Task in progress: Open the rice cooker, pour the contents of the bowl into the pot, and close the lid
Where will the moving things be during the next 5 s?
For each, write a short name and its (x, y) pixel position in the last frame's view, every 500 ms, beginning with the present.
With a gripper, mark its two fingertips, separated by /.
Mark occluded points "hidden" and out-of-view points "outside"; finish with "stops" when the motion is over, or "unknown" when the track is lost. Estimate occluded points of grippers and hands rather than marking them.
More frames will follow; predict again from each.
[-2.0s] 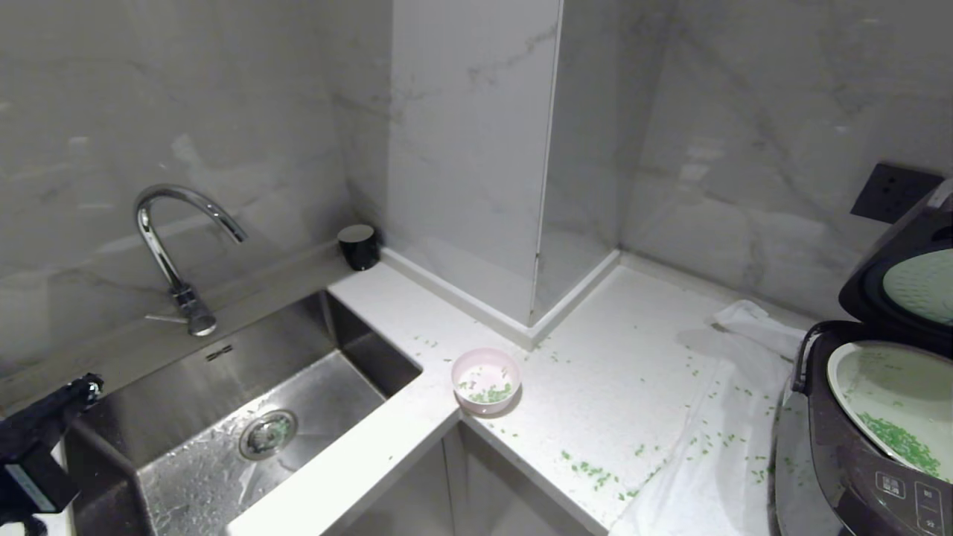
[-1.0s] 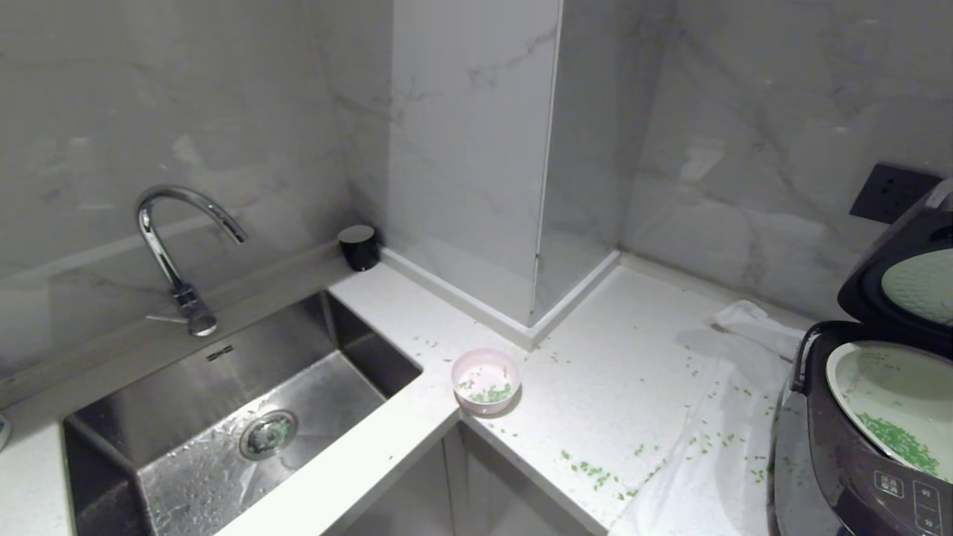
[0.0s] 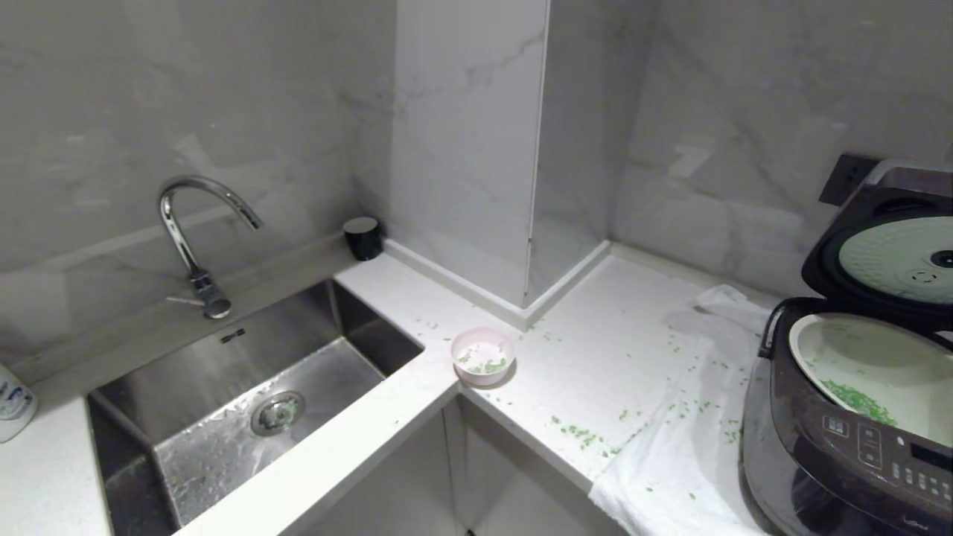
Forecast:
pink bowl: (482, 357) (422, 363) (291, 399) (150, 447) (67, 488) (40, 523) (35, 533) (43, 534) stops
rice cooker lid: (911, 252) (840, 226) (677, 205) (509, 193) (436, 194) (433, 210) (432, 216) (433, 228) stops

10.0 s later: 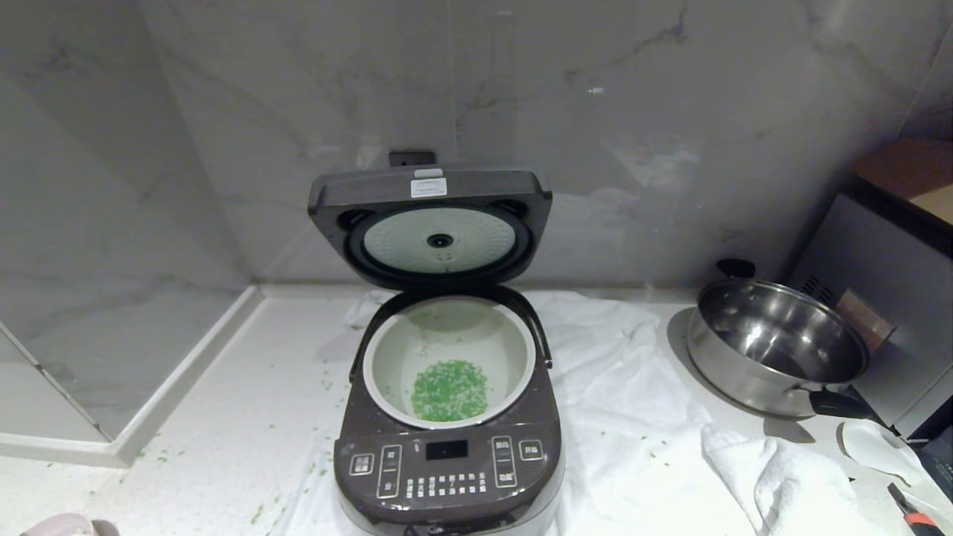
pink bowl: (52, 534) (70, 533) (97, 532) (142, 526) (182, 519) (211, 509) (223, 487) (229, 460) (238, 433) (245, 410) (252, 404)
robot's left gripper: outside outside outside outside outside (179, 530)/(181, 529) (192, 508)/(195, 507) (195, 471)/(198, 470) (204, 444)/(206, 443) (212, 421)/(214, 420) (214, 415)/(216, 414)
robot's right gripper: outside outside outside outside outside outside outside outside outside (742, 218)/(742, 220) (618, 247)/(618, 248)

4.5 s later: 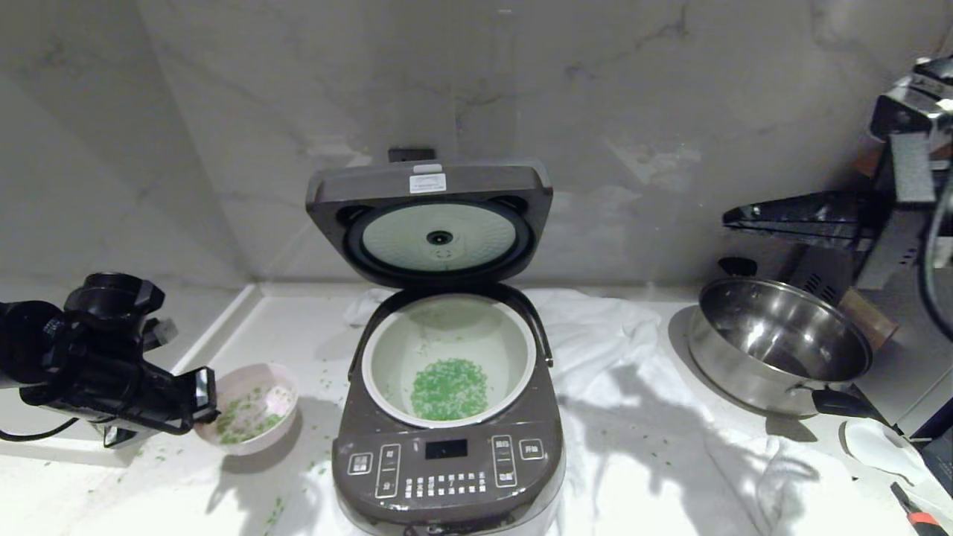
pink bowl: (246, 408) (253, 403) (260, 399) (263, 394) (260, 389) (257, 383) (256, 379) (268, 365) (281, 350) (295, 336) (310, 335)
rice cooker lid: (432, 223) (432, 223) (432, 222) (432, 222) (432, 218) (434, 205) stops
robot's left gripper: (212, 420)/(214, 419) (214, 415)/(216, 414) (223, 409)/(226, 408) (230, 404)/(233, 403) (225, 402)/(228, 401) (222, 395)/(224, 394) (219, 389)/(222, 388) (218, 375)/(221, 374) (235, 354)/(237, 353) (260, 343)/(262, 342) (274, 342)/(277, 341)
robot's right gripper: (730, 219)/(730, 220) (614, 246)/(615, 247) (572, 215)/(573, 216) (539, 222)/(539, 223) (525, 211)/(526, 212) (530, 197)/(531, 198) (534, 195)/(535, 196) (551, 210)/(552, 211) (600, 246)/(601, 247) (765, 389)/(765, 390) outside

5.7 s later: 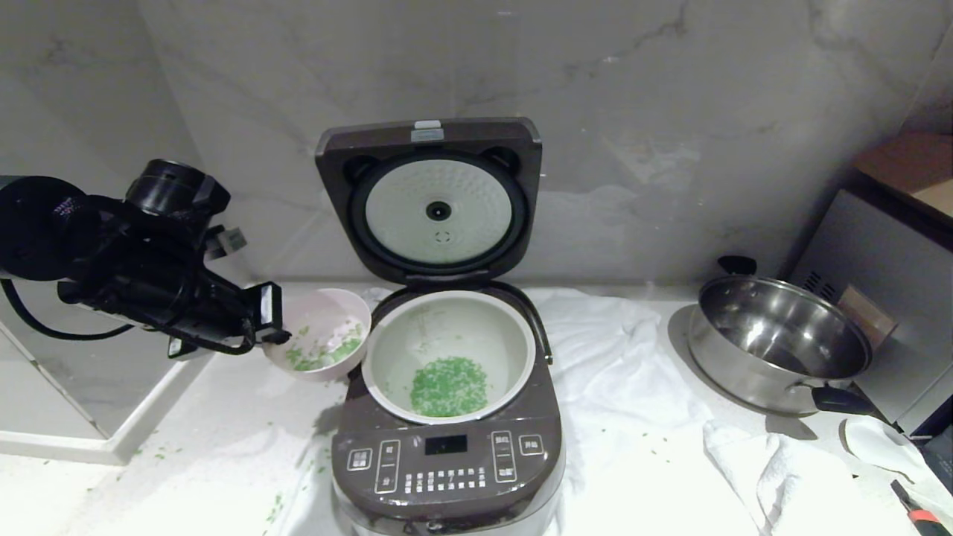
pink bowl: (317, 333) (334, 333) (350, 332) (370, 332) (402, 332) (434, 332) (448, 317) (453, 309) (462, 295) (467, 287) (467, 286)
robot's left gripper: (281, 339)/(283, 338) (283, 340)/(285, 339) (297, 336)/(300, 335) (333, 335)/(335, 334) (380, 327)/(382, 327) (406, 335)/(408, 334) (414, 321)/(416, 320) (420, 310)/(422, 310) (432, 300)/(434, 299) (441, 292)/(442, 292) (441, 291)/(443, 290)

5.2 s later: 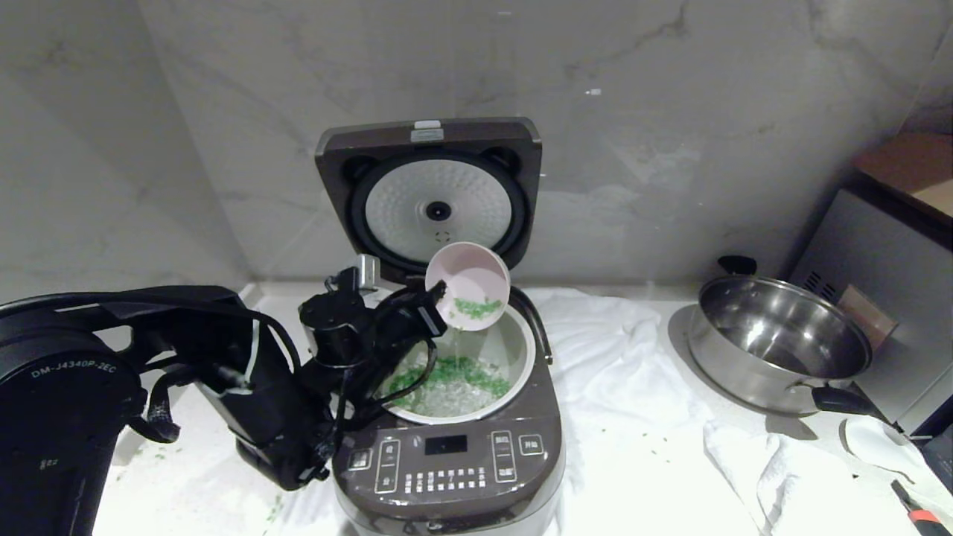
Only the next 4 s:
robot's left gripper: (440, 285)/(442, 285) (440, 276)/(441, 275) (447, 288)/(448, 288) (436, 272)/(438, 272) (433, 261)/(435, 262) (433, 252)/(435, 254) (433, 248)/(436, 250) stops

